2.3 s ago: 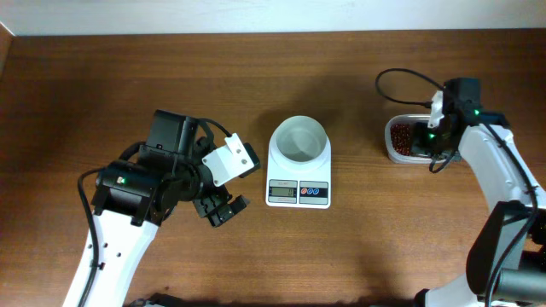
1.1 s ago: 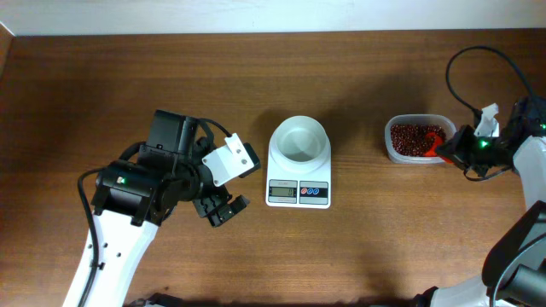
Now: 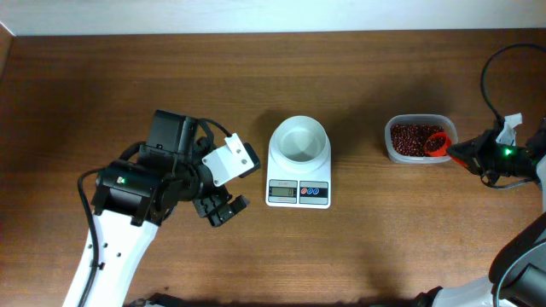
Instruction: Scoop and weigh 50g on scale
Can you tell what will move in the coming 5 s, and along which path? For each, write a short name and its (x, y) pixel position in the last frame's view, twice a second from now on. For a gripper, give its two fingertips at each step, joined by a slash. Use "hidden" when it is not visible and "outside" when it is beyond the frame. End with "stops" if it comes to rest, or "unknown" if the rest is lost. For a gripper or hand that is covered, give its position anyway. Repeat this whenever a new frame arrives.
red measuring scoop: (444, 149) (441, 144) (435, 136) (406, 132) (373, 129) (342, 129) (318, 130) (315, 131) (314, 132) stops
robot's right gripper: (448, 150)/(448, 150) (445, 145)/(445, 145) (440, 137)/(440, 137) (429, 128)/(429, 128) (383, 128)/(383, 128) (346, 131)/(346, 131) (325, 131)/(325, 131) (321, 134)/(321, 134) stops

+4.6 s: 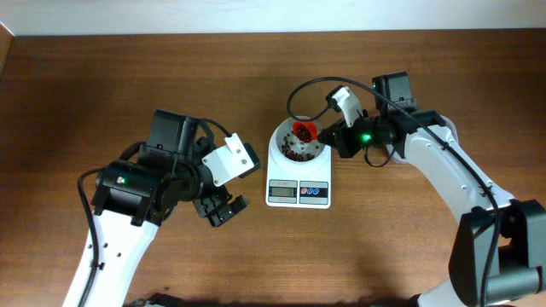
red measuring scoop: (311, 133) (312, 134) (310, 133) (309, 133) (310, 134) (347, 137) (393, 140) (438, 143) hidden hidden hidden
robot's right gripper: (319, 137)/(319, 137) (321, 138)/(321, 138) (314, 139)/(314, 139) (316, 138)/(316, 137) (318, 140)/(318, 140) (363, 126)/(364, 126) (435, 140)/(435, 140) (444, 152)/(444, 152) (437, 151)/(438, 151) (424, 149)/(424, 149) (415, 151)/(415, 151)

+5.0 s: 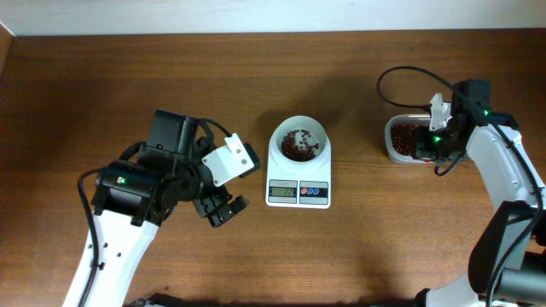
red measuring scoop: hidden hidden (433, 148) (433, 146) (434, 145) (437, 144) (441, 139) (426, 131) (383, 132) (339, 139) (329, 137)
robot's right gripper: (415, 151)/(415, 151) (427, 151)/(427, 151) (431, 151)/(432, 151) (435, 148)/(436, 148) (434, 149)/(434, 149) (440, 146)/(440, 146) (448, 142)/(448, 142) (438, 136)/(438, 136) (383, 132)/(383, 132) (347, 141)/(347, 141) (336, 141)/(336, 142)

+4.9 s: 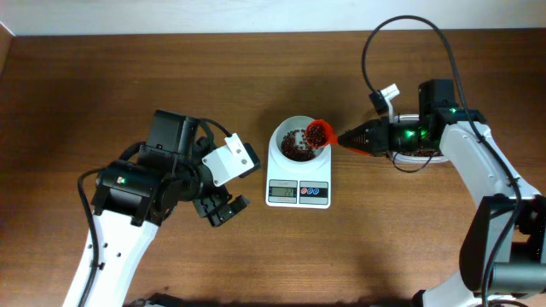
red measuring scoop: (331, 138) (322, 134) (319, 132) (317, 131) (315, 130) (314, 132) (317, 131) (317, 132) stops
robot's right gripper: (339, 140)/(339, 140) (328, 136)/(329, 136) (324, 135)/(324, 135) (326, 134)/(327, 134) (321, 135)/(321, 135) (322, 134)/(322, 134) (325, 134)/(325, 134) (323, 136)/(323, 136) (323, 139)/(323, 139) (316, 139)/(317, 139) (319, 137)/(319, 137)

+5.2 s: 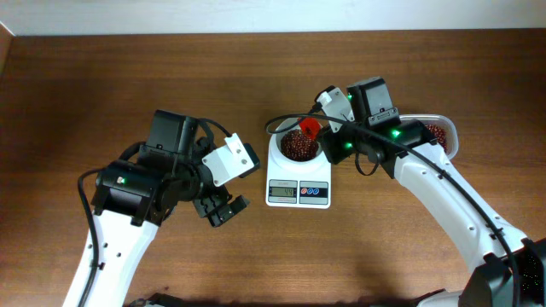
red measuring scoop: (313, 131) (313, 130) (314, 129) (310, 127) (334, 114) (388, 117) (431, 128) (444, 137) (445, 137) (441, 138) (433, 140)
robot's right gripper: (319, 136)/(319, 136) (320, 134)/(320, 134) (319, 132)/(320, 132) (314, 132)/(314, 132) (337, 119)/(337, 119) (403, 122)/(403, 122) (434, 137)/(434, 137) (449, 144)/(449, 144) (442, 140)/(442, 140) (443, 144)/(443, 144) (430, 145)/(430, 145)

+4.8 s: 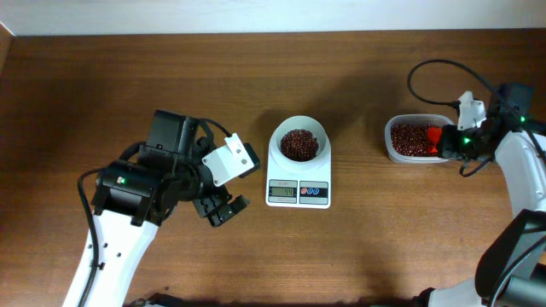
red measuring scoop: (438, 140) (426, 140) (433, 142) (434, 142) (436, 142) (433, 146) (432, 145) (417, 129) (372, 122) (328, 122) (311, 128)
robot's right gripper: (437, 146)/(437, 146) (425, 143)/(425, 143) (434, 144)/(435, 144) (440, 143)/(440, 143) (439, 144)/(439, 144) (436, 149)/(437, 149) (436, 147)/(436, 147) (429, 131)/(429, 131) (374, 122)/(374, 122) (332, 125)/(332, 125) (317, 131)/(318, 131)

